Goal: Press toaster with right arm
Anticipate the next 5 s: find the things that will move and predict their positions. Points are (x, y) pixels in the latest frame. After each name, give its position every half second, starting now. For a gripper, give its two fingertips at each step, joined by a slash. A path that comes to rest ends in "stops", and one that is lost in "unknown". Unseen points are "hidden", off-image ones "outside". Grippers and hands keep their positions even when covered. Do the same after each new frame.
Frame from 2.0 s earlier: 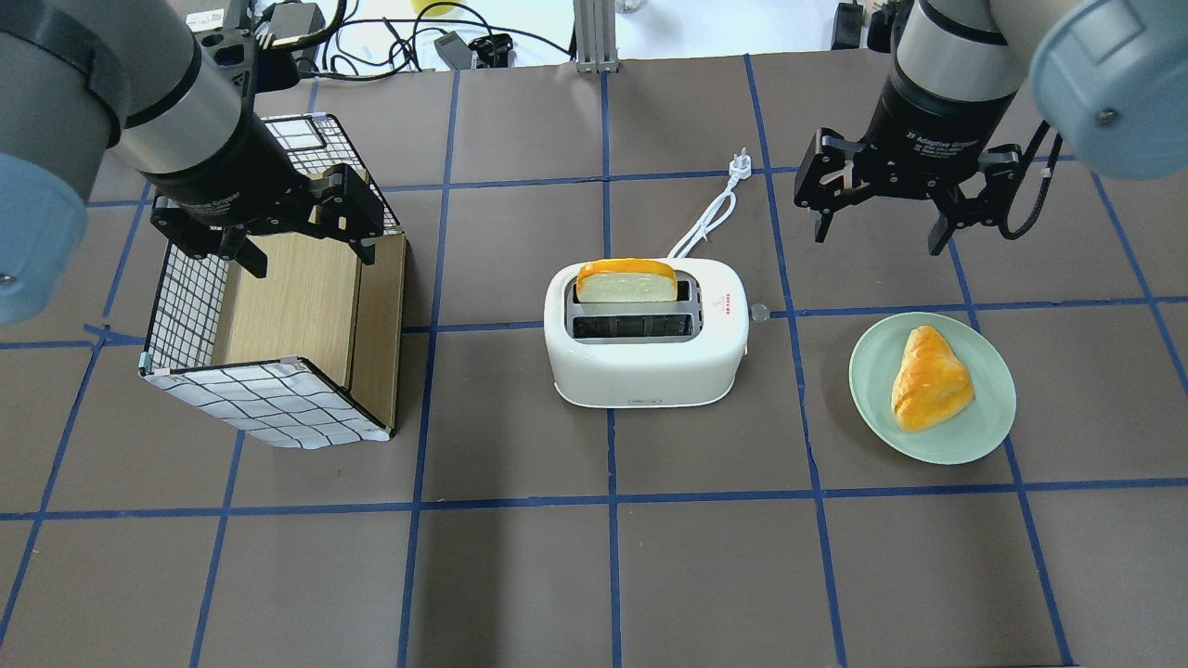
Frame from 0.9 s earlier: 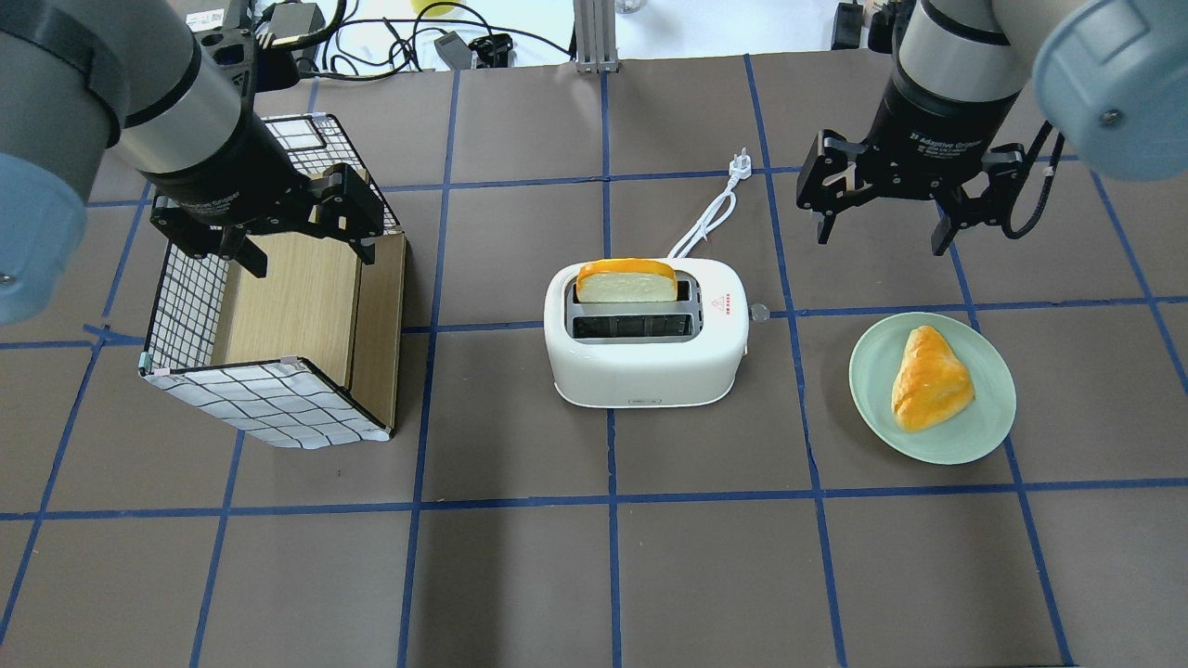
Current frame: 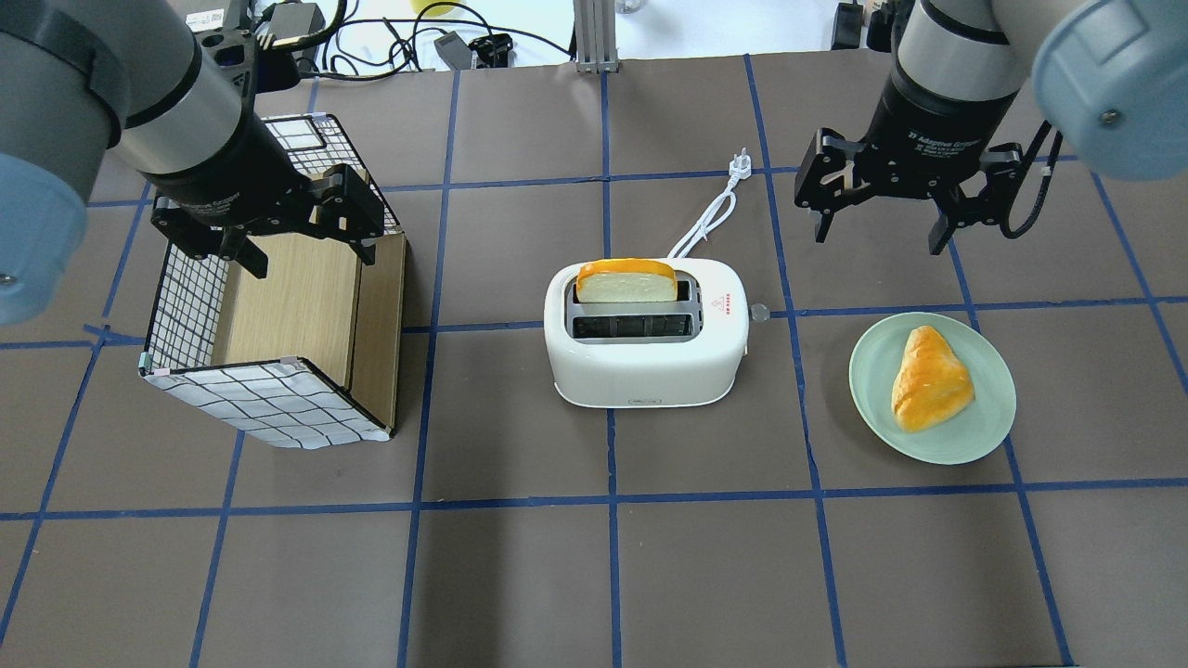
robot's right gripper: (825, 234)/(929, 246) (824, 232)/(928, 243) (824, 228)/(927, 240) (829, 226)/(916, 236) (863, 231)/(871, 232) (847, 227)/(847, 227) (811, 245)/(811, 245) (787, 274)/(788, 274) (775, 291)/(775, 291) (766, 300)/(766, 301) (761, 304)/(761, 304)

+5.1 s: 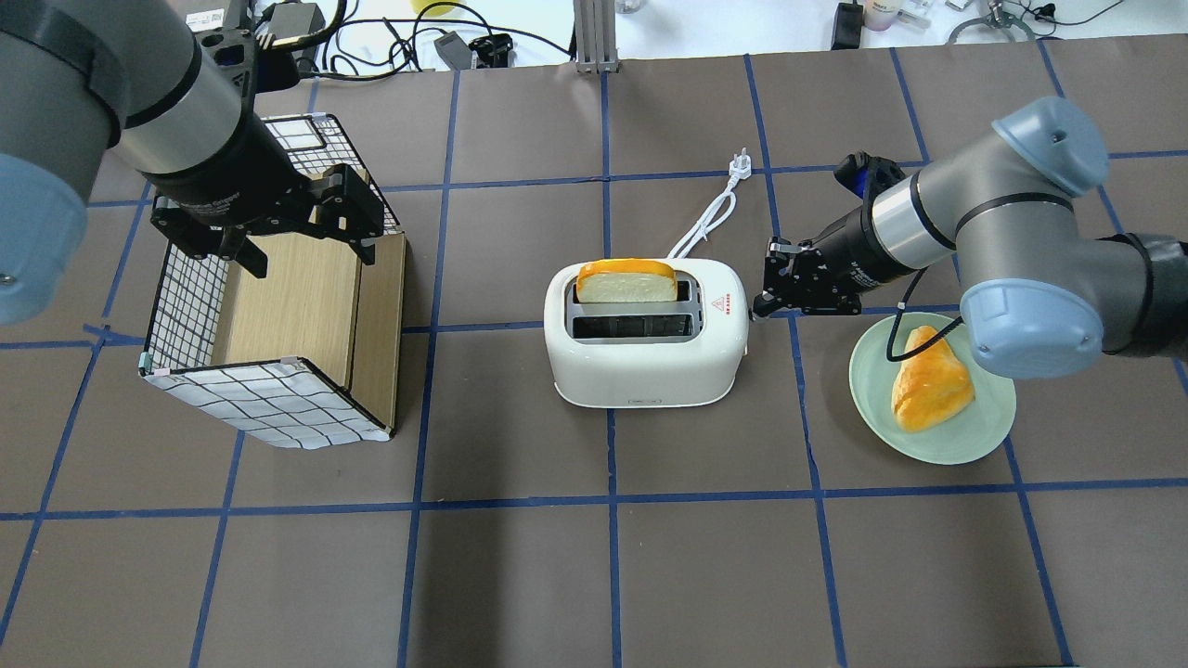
robot's right gripper: (760, 305)/(761, 305) (758, 312)/(759, 312) (757, 316)/(757, 316) (756, 318)/(757, 319) (755, 321)/(756, 321) (757, 319)/(758, 319) (767, 288)/(776, 293) (789, 253)/(848, 282) (844, 226)/(927, 253) (887, 208)/(982, 230) (882, 194)/(982, 217)

